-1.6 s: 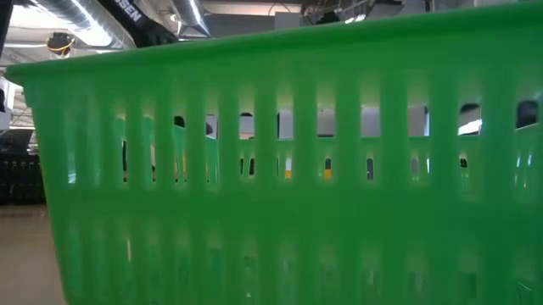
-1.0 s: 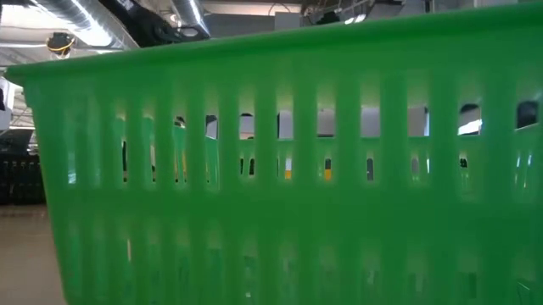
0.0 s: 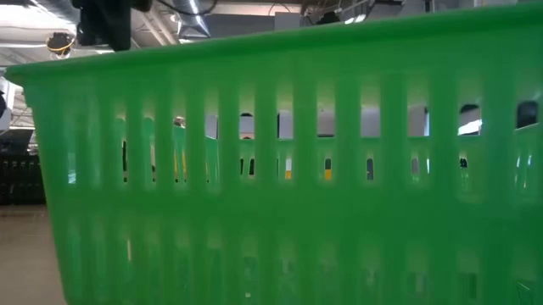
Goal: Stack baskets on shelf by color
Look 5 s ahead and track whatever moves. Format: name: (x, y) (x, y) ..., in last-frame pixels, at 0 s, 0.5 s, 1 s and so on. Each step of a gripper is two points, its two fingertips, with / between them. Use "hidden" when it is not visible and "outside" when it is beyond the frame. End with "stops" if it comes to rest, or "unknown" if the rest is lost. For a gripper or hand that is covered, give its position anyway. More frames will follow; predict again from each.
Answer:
green slotted plastic basket: (301, 174) (301, 174) (301, 174) (301, 174) (301, 174) (301, 174) (303, 172) (281, 146) (254, 114) (239, 87) (229, 70)
robot's left gripper: (128, 54)/(129, 48) (114, 33)/(114, 26) (104, 23)/(102, 15) (101, 21)/(98, 12) (101, 21)/(97, 13) (101, 21)/(97, 13) (101, 22)/(97, 13) (100, 22)/(96, 14) (113, 29)/(110, 22) (164, 26)/(165, 24) (192, 31)/(194, 32)
robot's right gripper: outside outside outside (380, 10)/(375, 37) (399, 89)/(395, 112) (371, 112)/(369, 138) (381, 165)/(379, 186) (347, 195)/(347, 197) (299, 128)/(299, 128) (268, 73)/(268, 73) (255, 64)/(255, 64)

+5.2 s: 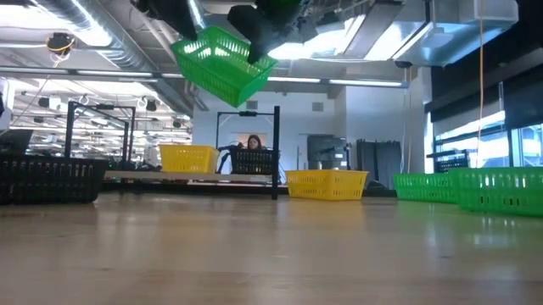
green slotted plastic basket: (224, 66) (221, 64) (217, 69) (204, 70) (178, 73) (148, 91) (147, 91) (133, 106) (123, 121) (128, 133) (128, 136)
robot's left gripper: (197, 34)/(199, 35) (198, 44)/(201, 45) (200, 52)/(200, 52) (198, 53)/(198, 53) (167, 53)/(167, 53) (139, 73)/(139, 73) (136, 75)/(136, 75) (138, 91)/(138, 91) (141, 106)/(141, 106) (146, 117)/(146, 117) (146, 118)/(146, 118)
robot's right gripper: (251, 60)/(251, 60) (249, 58)/(249, 58) (240, 60)/(242, 60) (229, 50)/(237, 51) (230, 1)/(238, 5) outside outside stops

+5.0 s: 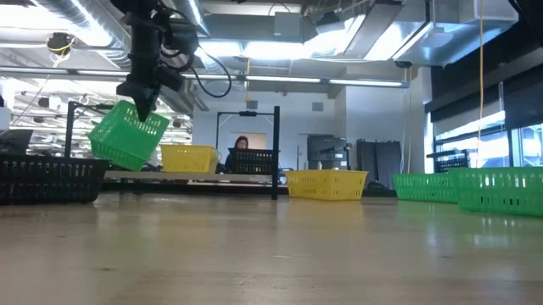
green slotted plastic basket: (128, 136) (128, 156) stops
robot's left gripper: (146, 118)/(146, 118) (150, 119)/(148, 120) (165, 113)/(164, 114) (191, 138)/(190, 139) (197, 150)/(195, 150) (201, 110)/(200, 111) (199, 53)/(199, 51) (191, 20)/(190, 15) stops
robot's right gripper: outside outside outside/(239, 0) (235, 3)/(241, 4) (235, 3)/(241, 4) outside outside outside/(516, 3) outside outside outside

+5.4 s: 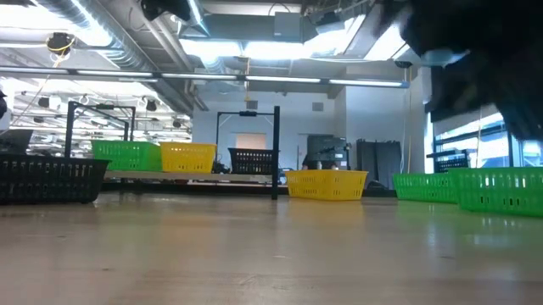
black slotted plastic basket: (536, 97) (354, 3) (291, 17) (257, 61) (247, 86) (245, 81) (242, 76) (240, 76) (236, 75) (234, 78) (232, 81)
robot's left gripper: (191, 16)/(190, 10) (190, 16)/(190, 11) (192, 20)/(192, 16) (193, 27)/(195, 24) (193, 31)/(196, 28) (224, 27)/(227, 29) (232, 46)/(235, 47) (227, 50)/(230, 52) (226, 56)/(228, 58) (225, 59)/(225, 59) (221, 67)/(221, 67)
robot's right gripper: outside (357, 13)/(357, 13) (287, 23)/(287, 23) (265, 62)/(265, 62) (253, 76)/(253, 76) (258, 68)/(258, 68) (255, 65)/(255, 65) (255, 65)/(255, 65) (252, 63)/(252, 63) (250, 64)/(251, 63) (249, 61)/(253, 57)

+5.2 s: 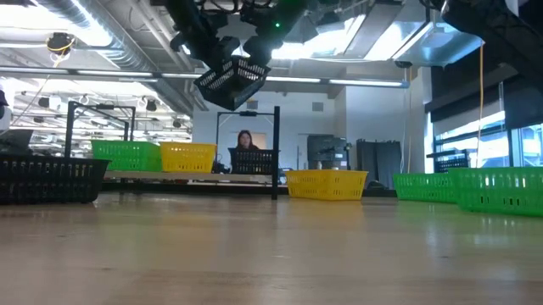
black slotted plastic basket: (232, 82) (237, 95) (243, 108) (248, 120) (248, 130) (247, 137) (244, 158) stops
robot's left gripper: (219, 71)/(219, 71) (211, 80)/(211, 80) (216, 96)/(216, 96) (234, 114)/(234, 114) (235, 127)/(235, 127) (233, 129)/(234, 128) (230, 128)/(235, 126) (228, 74)/(232, 72) (181, 63)/(184, 60) (142, 52)/(143, 46) (136, 37)/(136, 32)
robot's right gripper: (251, 62)/(255, 58) (257, 50)/(260, 47) (276, 19)/(279, 17) (284, 3)/(287, 2) (285, 3)/(288, 2) (286, 4)/(288, 3) (286, 4)/(288, 3) outside (337, 22)/(333, 29) (380, 61)/(379, 71) (454, 118)/(458, 119)

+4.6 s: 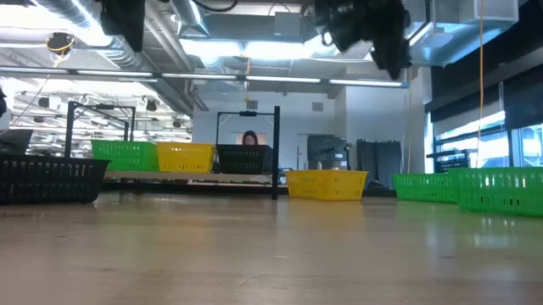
green slotted plastic basket: (509, 191) (509, 191) (509, 191) (506, 191) (424, 169) (327, 135) (295, 157) (270, 180) (260, 185) stops
robot's left gripper: (141, 50)/(141, 44) (138, 35)/(138, 29) (141, 32)/(141, 27) (148, 29)/(148, 23) (150, 27)/(151, 21) (150, 27)/(151, 21) (150, 27)/(150, 21) (150, 27)/(150, 21) (149, 27)/(151, 21) (155, 44)/(159, 38) (195, 88)/(202, 83)
robot's right gripper: (392, 70)/(395, 79) (467, 127)/(471, 127) (478, 167)/(481, 166) (480, 202)/(481, 200) (406, 178)/(406, 178) (346, 140)/(346, 140) (313, 176)/(313, 176) (311, 183)/(304, 181) (305, 161)/(294, 156) (306, 63)/(305, 67) outside/(327, 4)

